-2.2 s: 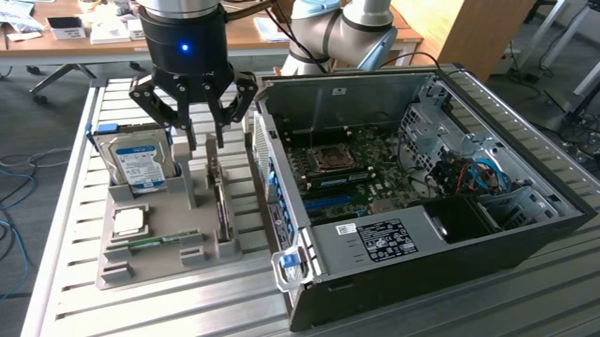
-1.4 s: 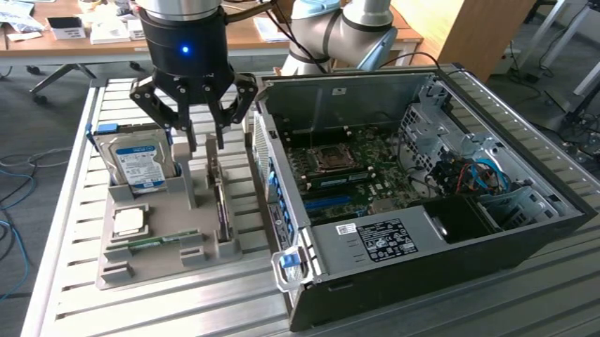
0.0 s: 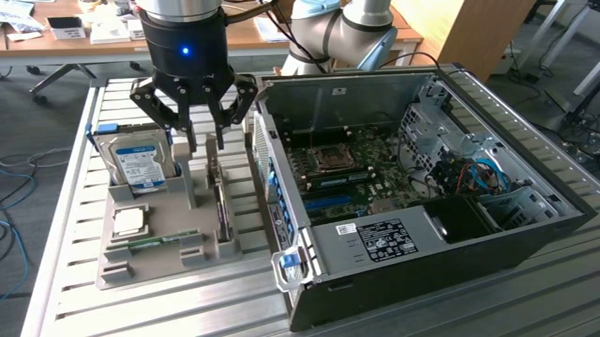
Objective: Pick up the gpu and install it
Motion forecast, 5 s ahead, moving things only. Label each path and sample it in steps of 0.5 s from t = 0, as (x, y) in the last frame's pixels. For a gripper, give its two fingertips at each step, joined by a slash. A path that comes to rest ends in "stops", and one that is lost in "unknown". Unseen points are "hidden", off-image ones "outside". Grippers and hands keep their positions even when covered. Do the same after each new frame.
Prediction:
gripper: (219, 146)/(194, 148) (219, 148)/(195, 150) (220, 151)/(195, 153) (220, 155)/(196, 157) (220, 158)/(197, 160) (220, 159)/(197, 161) (220, 159)/(197, 161) (221, 160)/(197, 162) stops

